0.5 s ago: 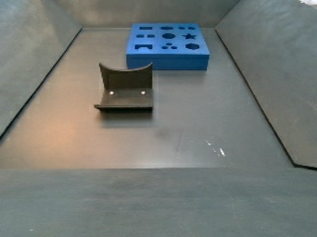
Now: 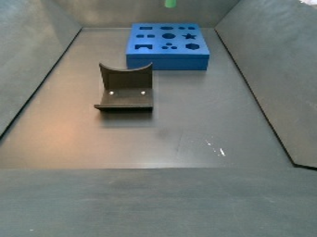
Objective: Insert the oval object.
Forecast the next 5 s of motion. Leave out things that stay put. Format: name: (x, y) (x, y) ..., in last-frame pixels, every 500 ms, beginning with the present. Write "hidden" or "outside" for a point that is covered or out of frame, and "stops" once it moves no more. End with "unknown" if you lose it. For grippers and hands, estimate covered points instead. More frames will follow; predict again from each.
green oval peg: (170, 3) (171, 7) (171, 10) (170, 11) (170, 13) (170, 13) (167, 14) (168, 14) (169, 14) (167, 16) (165, 18)

